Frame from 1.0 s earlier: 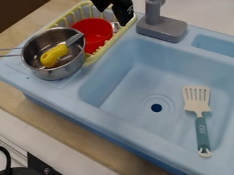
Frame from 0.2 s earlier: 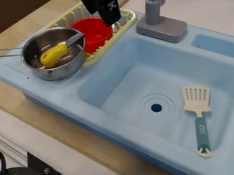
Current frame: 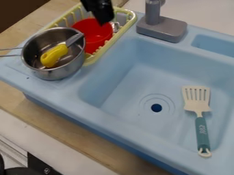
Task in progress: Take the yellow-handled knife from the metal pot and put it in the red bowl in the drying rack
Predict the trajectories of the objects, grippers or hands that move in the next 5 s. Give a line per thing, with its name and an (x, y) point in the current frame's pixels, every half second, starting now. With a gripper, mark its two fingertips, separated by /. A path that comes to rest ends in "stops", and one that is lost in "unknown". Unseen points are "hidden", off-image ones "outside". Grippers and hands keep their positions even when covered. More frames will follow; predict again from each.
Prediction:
yellow-handled knife: (60, 51) (60, 51) (60, 51) (60, 51) (60, 51) (60, 51) (58, 48) (55, 46) hidden hidden hidden
black robot gripper: (104, 24)/(88, 11) (70, 18)/(61, 7) (56, 34)/(48, 21) (58, 49)/(49, 35) (59, 57)/(50, 43) (59, 64)/(52, 50) (58, 62)/(52, 51) (57, 59)/(52, 50) outside outside outside

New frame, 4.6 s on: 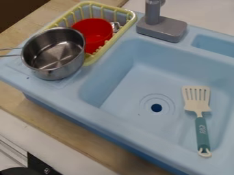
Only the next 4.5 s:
yellow-handled knife: hidden hidden (76, 11) (80, 18) (84, 26) (87, 38) (88, 40) stops
black robot gripper: outside outside (77, 21)/(72, 14) (81, 28)/(76, 22) (85, 33)/(78, 26) (88, 35)/(76, 26) (90, 33)/(76, 22) (94, 25)/(79, 15) (100, 12)/(84, 2) (109, 9)/(93, 0)

